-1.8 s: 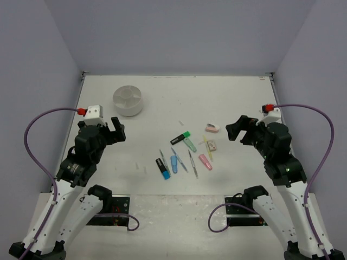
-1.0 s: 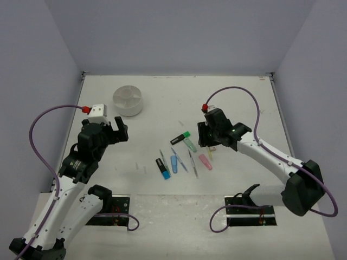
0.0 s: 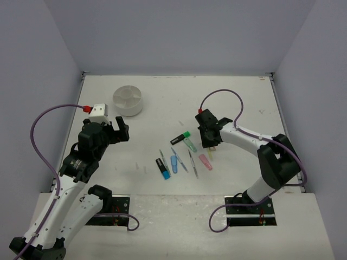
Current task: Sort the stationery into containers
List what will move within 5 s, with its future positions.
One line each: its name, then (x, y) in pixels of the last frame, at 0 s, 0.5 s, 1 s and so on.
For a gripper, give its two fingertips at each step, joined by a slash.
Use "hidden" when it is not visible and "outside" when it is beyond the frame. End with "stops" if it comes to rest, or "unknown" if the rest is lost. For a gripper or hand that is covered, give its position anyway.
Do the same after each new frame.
yellow pen: (208, 148) (208, 148) (208, 148) (208, 148) (209, 148) (211, 142) (217, 125) (221, 125) (217, 127) (215, 128) (212, 130)
robot's left gripper: (107, 127)/(127, 126) (107, 127)/(127, 126) (107, 127)/(127, 126) (107, 127)/(127, 126) (106, 127)/(127, 126) (117, 129)/(136, 125) (169, 120)/(186, 115) (174, 125)/(185, 121) (177, 124)/(181, 123) (178, 123)/(181, 122) (179, 122)/(180, 122)
robot's right gripper: (206, 146)/(209, 146) (207, 147)/(210, 147) (207, 147)/(209, 146) (205, 148)/(208, 147) (208, 149)/(210, 148) (211, 144)/(211, 144) (218, 128)/(218, 128) (222, 127)/(222, 127) (217, 128)/(218, 128) (216, 129)/(217, 129) (213, 130)/(213, 130)

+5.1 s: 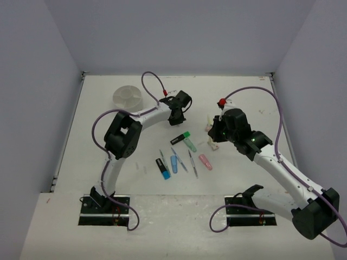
yellow pen: (210, 132) (184, 150) (178, 148) (178, 146) (178, 146) (179, 145) (179, 145) (179, 145) (179, 144) (179, 139) (178, 131)
clear pen cap: (178, 124) (176, 113) (176, 123) (177, 124) (177, 123) (177, 122) (178, 122) (178, 121) (178, 121) (178, 121) (177, 115)
robot's left gripper: (178, 123)/(178, 123) (176, 115)/(176, 115) (175, 124)/(175, 124) (177, 124)/(177, 124) (176, 123)/(176, 123) (177, 123)/(177, 123) (178, 123)/(178, 123) (177, 121)/(177, 121) (178, 121)/(178, 121) (178, 122)/(178, 122) (176, 118)/(176, 118)
robot's right gripper: (209, 132)/(210, 132) (183, 154)/(183, 153) (177, 151)/(177, 151) (178, 148)/(178, 148) (178, 148)/(178, 148) (178, 149)/(178, 149) (179, 147)/(179, 147) (178, 148)/(179, 147) (179, 145)/(179, 145) (179, 142)/(180, 142) (177, 135)/(178, 135)

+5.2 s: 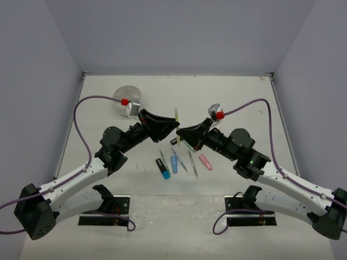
yellow pen: (177, 128) (178, 128) (177, 132) (177, 133) (178, 131) (179, 131) (160, 114) (140, 96) hidden hidden hidden
clear pen cap: (176, 111) (177, 112) (176, 118) (175, 119) hidden hidden hidden hidden hidden hidden hidden
robot's left gripper: (176, 119)/(178, 121) (180, 124)/(180, 124) (177, 111)/(182, 126) (180, 112)/(183, 119) (182, 118)/(182, 118) (181, 116)/(181, 116) (170, 91)/(170, 91) (123, 73)/(124, 73) (113, 59)/(114, 59) (114, 68)/(114, 68) (109, 79)/(125, 71)
robot's right gripper: (177, 131)/(178, 130) (173, 133)/(174, 130) (171, 136)/(172, 135) (171, 139)/(172, 138) (172, 136)/(172, 135) (174, 134)/(175, 133) (178, 129)/(191, 115) (189, 133)/(205, 122) (185, 136)/(200, 125) stops

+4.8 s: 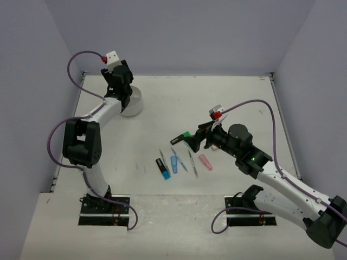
grey and black pen: (193, 164) (193, 164) (193, 164) (193, 164) (195, 152) (196, 145) (196, 145) (192, 147) (171, 155) (166, 151) (165, 148)
clear pen cap: (137, 166) (137, 166) (137, 166) (137, 166) (137, 166) (137, 166) hidden hidden (153, 121) (162, 123) (162, 124)
robot's left gripper: (111, 76)/(123, 70) (108, 88)/(126, 78) (111, 123)/(130, 118) (110, 130)/(130, 126) (117, 138)/(135, 133) (127, 164)/(137, 160) (133, 166)/(139, 164) (136, 164)/(136, 164) (154, 121)/(154, 121) (161, 122)/(162, 122) (162, 124)/(162, 124)
robot's right gripper: (184, 137)/(198, 126) (187, 136)/(197, 132) (190, 158)/(196, 156) (192, 165)/(195, 164) (195, 157)/(196, 157) (196, 146)/(197, 145) (197, 146)/(198, 146) (192, 149)/(193, 148) (171, 158)/(171, 157) (166, 153)/(166, 152) (165, 151)/(165, 150)

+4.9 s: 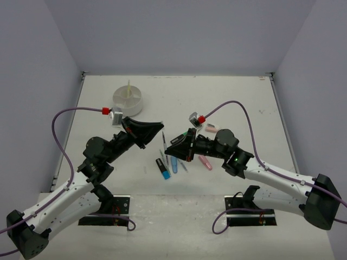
grey and black pen: (165, 148) (165, 147) (165, 146) (166, 147) (166, 147) (166, 144) (165, 141) (164, 134) (164, 133) (165, 137) (165, 138)
robot's left gripper: (162, 123)/(162, 123) (162, 125)/(163, 125) (162, 125)/(162, 125) (162, 124)/(163, 124) (162, 124)/(162, 124) (162, 124)/(162, 124) (163, 125)/(163, 125) (161, 124)/(163, 126) (164, 128)/(164, 128) (162, 123)/(166, 129) (165, 117)/(167, 120)
robot's right gripper: (165, 151)/(165, 150) (165, 150)/(165, 149) (166, 149)/(166, 149) (166, 149)/(166, 149) (166, 150)/(166, 149) (166, 150)/(166, 149) (166, 145)/(166, 144) (164, 136)/(164, 135) (162, 138)/(163, 136) (160, 140)/(161, 139) (161, 144)/(162, 143)

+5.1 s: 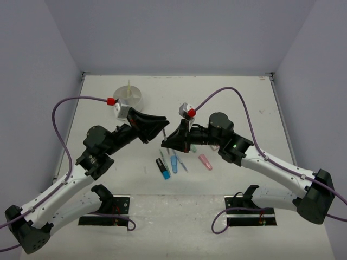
grey and black pen: (165, 139) (164, 136) (152, 119) (136, 98) hidden hidden (128, 89) stops
blue pen: (179, 160) (179, 160) (179, 160) (179, 160) (179, 160) (179, 160) (179, 160) (179, 160) (179, 160) (178, 160) (181, 145)
robot's left gripper: (166, 117)/(168, 120) (167, 120)/(167, 121) (158, 115)/(158, 115) (150, 95)/(151, 95) (110, 64)/(111, 63) (115, 66)/(116, 66) (113, 79)/(126, 73) (116, 100)/(134, 92) (119, 128)/(139, 125) (118, 134)/(138, 132) (125, 148)/(143, 143)
robot's right gripper: (162, 144)/(162, 143) (162, 140)/(162, 139) (157, 135)/(157, 134) (167, 129)/(182, 117) (184, 135)/(199, 124) (182, 138)/(196, 127) (178, 141)/(192, 130) (181, 153)/(187, 151) (179, 160)/(182, 158) (178, 158)/(179, 157) (179, 146)/(180, 145)

